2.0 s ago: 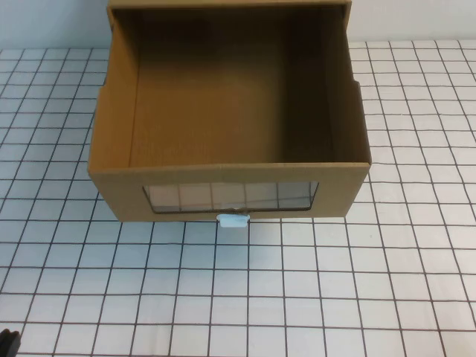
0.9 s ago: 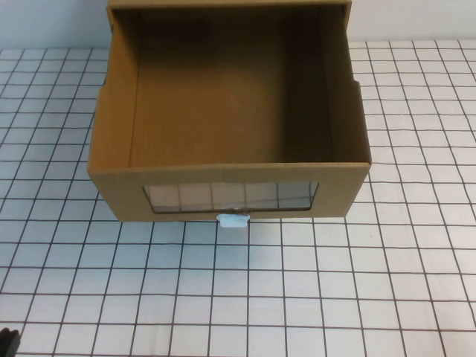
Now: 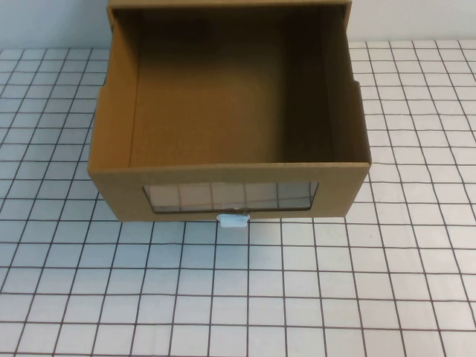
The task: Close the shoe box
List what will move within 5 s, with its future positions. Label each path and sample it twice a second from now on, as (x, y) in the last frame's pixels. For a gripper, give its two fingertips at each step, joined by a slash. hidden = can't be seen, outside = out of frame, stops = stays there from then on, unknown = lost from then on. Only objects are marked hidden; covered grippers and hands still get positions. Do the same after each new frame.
brown cardboard shoe box drawer: (231, 116) (231, 116) (231, 116) (231, 116) (231, 116) (231, 116) (231, 116) (231, 116) (232, 118) (232, 118) (232, 101)
robot's left gripper: outside outside outside outside outside (49, 4)/(49, 4) outside outside outside stops
robot's right gripper: outside outside outside outside outside (377, 60)/(377, 60) (268, 237)/(268, 237) outside (117, 335)/(117, 335) (163, 262)/(163, 262) (165, 189)/(165, 189)

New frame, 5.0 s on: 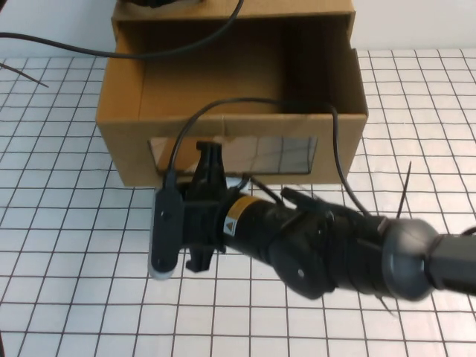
brown cardboard shoe box drawer: (232, 101) (231, 71) (231, 69) (232, 65) (232, 59) (232, 53) stops
robot's right gripper: (165, 189)/(165, 189) (172, 123)/(172, 123) (170, 113)/(170, 113) (154, 120)/(154, 120) (197, 69)/(197, 69) (189, 85)/(189, 85) (178, 90)/(178, 89) (254, 10)/(254, 10) outside outside outside

